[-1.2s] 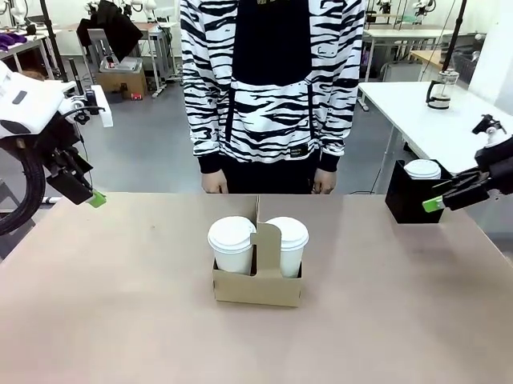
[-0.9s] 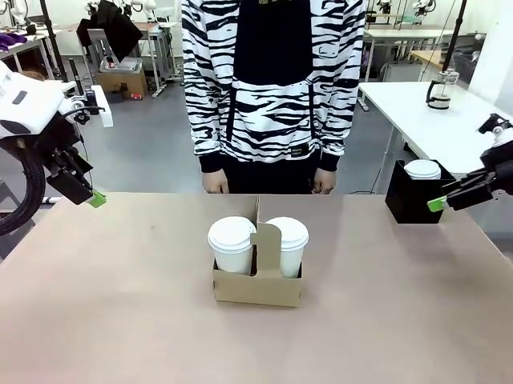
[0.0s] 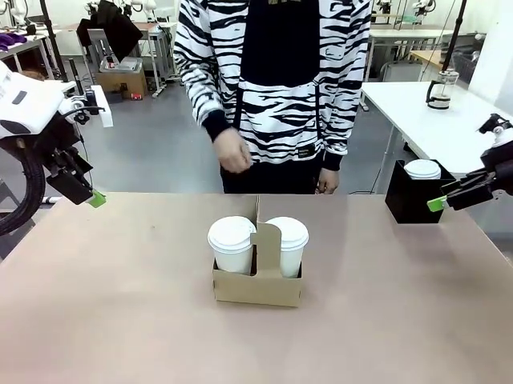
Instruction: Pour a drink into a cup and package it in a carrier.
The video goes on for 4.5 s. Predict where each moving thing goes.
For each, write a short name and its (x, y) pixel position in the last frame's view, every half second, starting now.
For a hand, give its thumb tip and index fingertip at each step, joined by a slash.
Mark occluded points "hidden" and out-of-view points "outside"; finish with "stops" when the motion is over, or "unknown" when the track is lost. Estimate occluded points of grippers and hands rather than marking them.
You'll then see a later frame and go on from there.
brown cardboard cup carrier: (258, 266) (258, 266) (261, 257) (287, 210) (338, 159) (389, 121) (432, 104) (451, 100) stops
white lidded paper cup: (232, 250) (232, 250) (236, 242) (273, 201) (336, 152) (396, 115) (434, 99) hidden hidden hidden
white lidded paper cup: (285, 251) (285, 251) (287, 240) (303, 191) (342, 142) (387, 109) (421, 96) (441, 95) stops
hand on the left: (250, 163)/(244, 170) (259, 211)/(246, 222) (269, 208)/(261, 217) (303, 155)/(301, 164) (357, 109)/(358, 118) (406, 77)/(409, 86) (449, 64)/(452, 71) (472, 63)/(475, 68) (463, 74)/(463, 81) (449, 90)/(442, 101)
hand on the right: (321, 190)/(327, 194) (333, 182)/(336, 188) (329, 170)/(330, 176) (313, 159)/(313, 165) outside outside outside outside outside outside

